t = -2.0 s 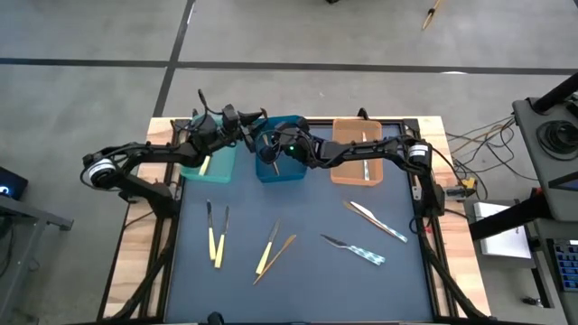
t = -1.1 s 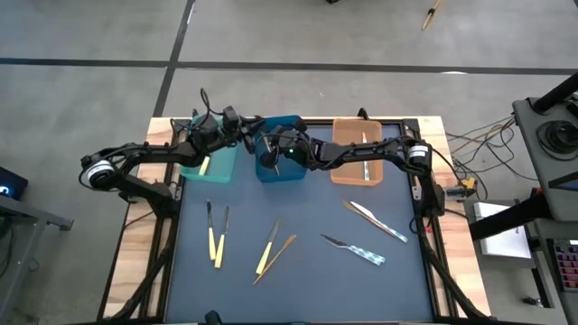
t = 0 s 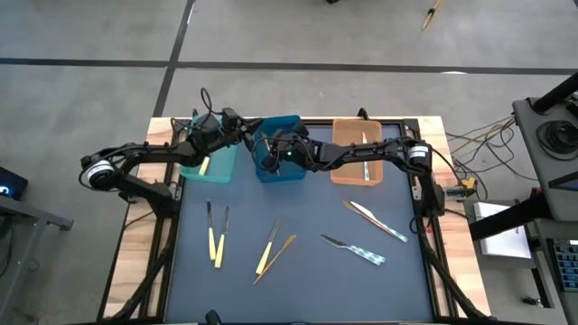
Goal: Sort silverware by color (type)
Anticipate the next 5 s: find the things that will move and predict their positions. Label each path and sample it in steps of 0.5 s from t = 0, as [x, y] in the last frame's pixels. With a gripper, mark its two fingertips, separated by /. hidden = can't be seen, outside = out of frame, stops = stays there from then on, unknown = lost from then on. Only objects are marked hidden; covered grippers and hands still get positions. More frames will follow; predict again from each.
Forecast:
robot's left gripper: [263, 120]/[263, 120] [264, 123]/[264, 123] [266, 138]/[266, 138] [269, 138]/[269, 138] [277, 150]/[277, 150] [270, 181]/[270, 181] [262, 216]/[262, 216] [259, 236]/[259, 236] [266, 242]/[266, 242] [267, 240]/[268, 241] [267, 239]/[273, 246]
robot's right gripper: [270, 141]/[275, 136] [276, 140]/[283, 132] [299, 150]/[302, 142] [325, 141]/[325, 141] [342, 153]/[342, 153] [342, 174]/[342, 174] [336, 191]/[336, 191] [335, 197]/[335, 196] stops

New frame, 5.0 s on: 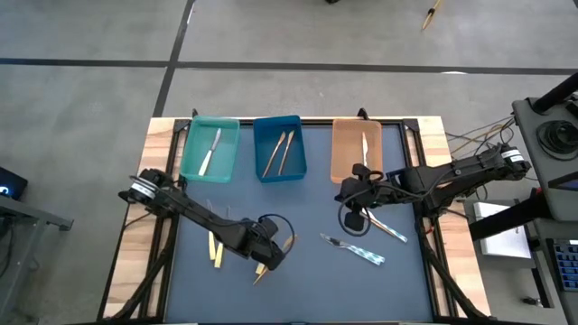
yellow-handled knife: [268, 246] [267, 245] [264, 243] [255, 229] [239, 195] [223, 161] [218, 151] [216, 147] stops
robot's left gripper: [267, 239]/[273, 246] [265, 239]/[271, 245] [267, 241]/[267, 241] [260, 230]/[261, 230] [243, 197]/[244, 197] [223, 159]/[224, 159] [212, 137]/[213, 138] [212, 140]/[213, 140] [213, 143]/[213, 143] [212, 148]/[213, 149] [214, 150]/[214, 151]
robot's right gripper: [336, 199]/[336, 199] [336, 199]/[336, 199] [336, 197]/[336, 197] [332, 199]/[332, 199] [324, 197]/[324, 197] [320, 184]/[320, 184] [318, 173]/[318, 172] stops

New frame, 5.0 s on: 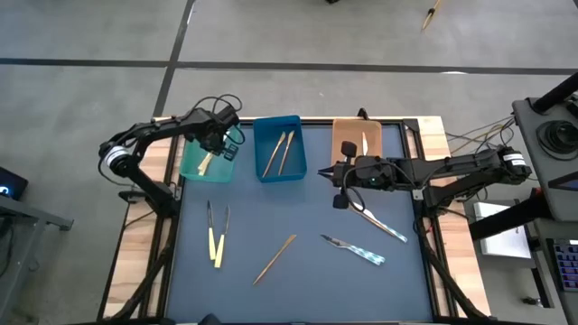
robot's left gripper: [214, 150]/[214, 151] [216, 153]/[216, 154] [216, 154]/[217, 155] [215, 154]/[218, 155] [214, 149]/[220, 153] [241, 143]/[247, 150] [255, 176]/[258, 186] stops
robot's right gripper: [318, 172]/[319, 172] [319, 172]/[319, 172] [319, 172]/[319, 172] [319, 172]/[319, 172] [319, 172]/[319, 172] [322, 177]/[322, 177] [333, 212]/[333, 212] [371, 224]/[371, 224] [375, 245]/[375, 245] [366, 246]/[373, 236] [356, 243]/[363, 232]

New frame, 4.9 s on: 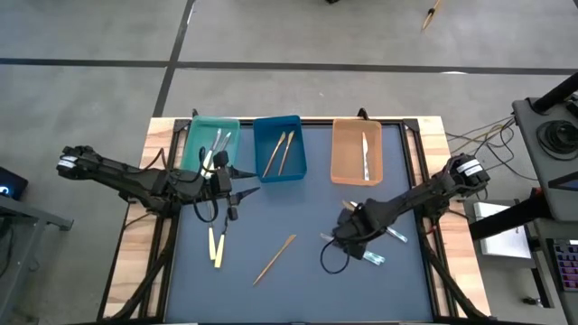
robot's right gripper: [358, 238]/[363, 226] [345, 262]/[349, 251] [349, 252]/[350, 249] [356, 249]/[356, 249] [353, 249]/[353, 248] [351, 243]/[351, 243] [344, 245]/[344, 245] [352, 243]/[352, 243] [356, 245]/[357, 244] [355, 244]/[358, 233] [354, 244]/[356, 235]

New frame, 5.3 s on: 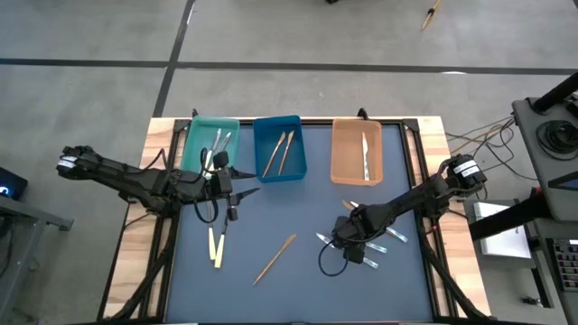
knife with blue patterned handle: [356, 241] [343, 221] [331, 201] [318, 181] [324, 131] [333, 114] [350, 121] [353, 130] [355, 139] [354, 143] [353, 146]
robot's right gripper: [355, 242]/[357, 236] [355, 240]/[355, 239] [340, 234]/[340, 233] [318, 184]/[319, 184] [324, 128]/[324, 128] [329, 117]/[329, 116] [349, 124]/[350, 124] [354, 132]/[354, 132] [355, 142]/[355, 142] [353, 145]/[354, 145] [352, 147]/[353, 147]

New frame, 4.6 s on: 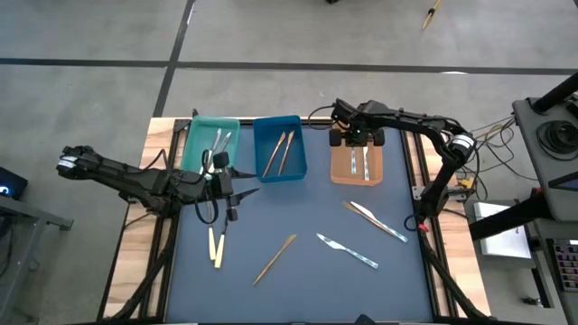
knife with blue patterned handle: [353, 144] [353, 146] [352, 149] [353, 151] [353, 152] [352, 152] stops

